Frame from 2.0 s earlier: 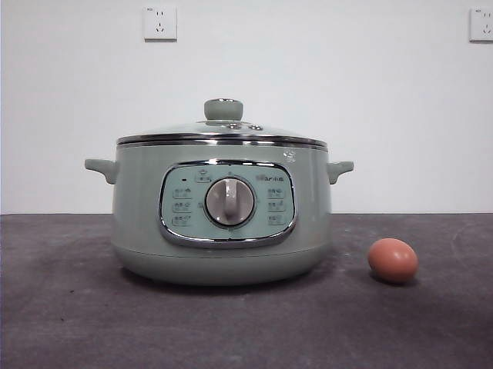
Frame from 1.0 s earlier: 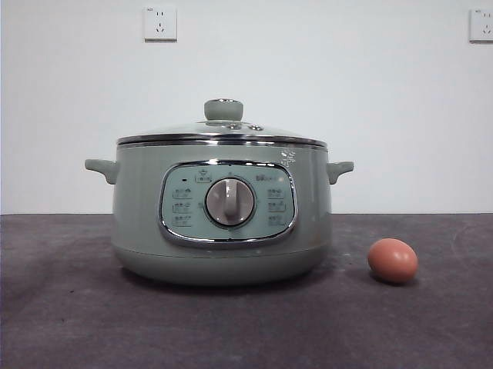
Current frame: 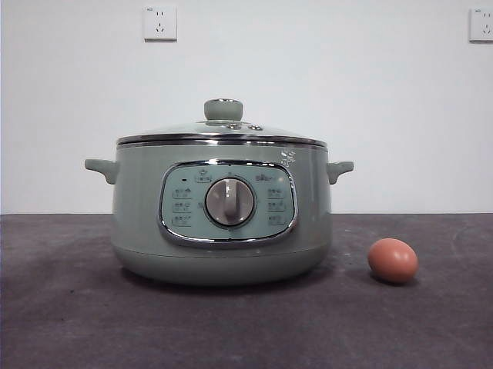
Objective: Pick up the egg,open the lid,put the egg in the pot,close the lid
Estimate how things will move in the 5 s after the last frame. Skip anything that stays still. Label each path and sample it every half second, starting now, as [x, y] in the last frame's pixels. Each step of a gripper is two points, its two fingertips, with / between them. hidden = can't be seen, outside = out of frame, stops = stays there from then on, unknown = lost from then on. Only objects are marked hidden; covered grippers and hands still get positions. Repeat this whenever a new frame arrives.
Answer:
brown egg: [393, 261] [393, 261] [393, 261] [394, 261] [396, 261] [404, 204] [442, 65] [462, 22] [465, 19] [465, 19] [442, 22]
glass lid with green knob: [222, 129] [222, 129] [222, 129] [222, 129] [222, 129] [222, 129] [222, 129] [222, 129] [222, 129] [222, 129] [216, 118]
left gripper: outside outside outside outside outside outside [92, 32]/[143, 0] [173, 102]/[224, 81] [200, 121]/[247, 111] [205, 119]/[244, 115] [200, 100]/[237, 95]
right gripper: outside [439, 71]/[485, 93] [371, 207]/[446, 222] [360, 249]/[430, 256] [371, 261]/[423, 261] [383, 208]/[428, 205] [417, 66]/[470, 72] [438, 22]/[489, 35] [441, 19]/[491, 33] [441, 19]/[491, 33] [420, 21]/[468, 35]

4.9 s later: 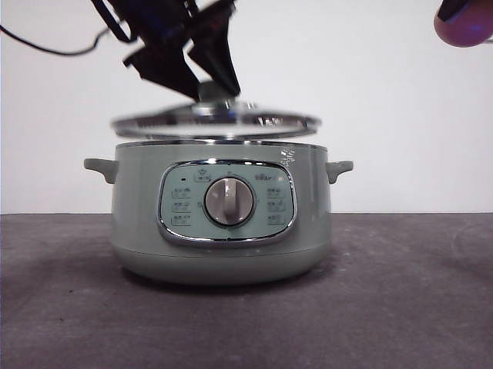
brown egg: [465, 19] [356, 32] hidden hidden hidden hidden hidden hidden hidden hidden hidden
glass lid with green knob: [216, 118] hidden hidden hidden hidden [149, 20] [184, 71] [212, 116] [218, 124] [222, 128] [223, 129]
left gripper: [200, 100]/[237, 95] outside outside outside outside outside [176, 52]/[216, 52] [198, 99]/[237, 97] [203, 108]/[241, 106] [207, 115]/[245, 112] [207, 119]/[245, 116]
right gripper: [441, 19]/[491, 33] [336, 28]/[377, 44] [251, 128]/[287, 135] [216, 205]/[254, 207] [232, 134]/[276, 136] outside outside outside outside outside outside

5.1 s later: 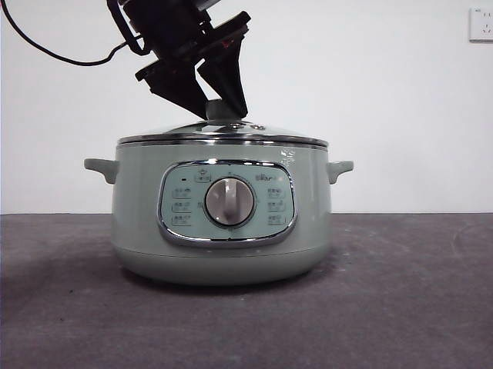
left gripper: [207, 119]/[245, 116] [203, 121]/[251, 111] [179, 61]/[230, 41] outside outside outside outside outside outside outside outside

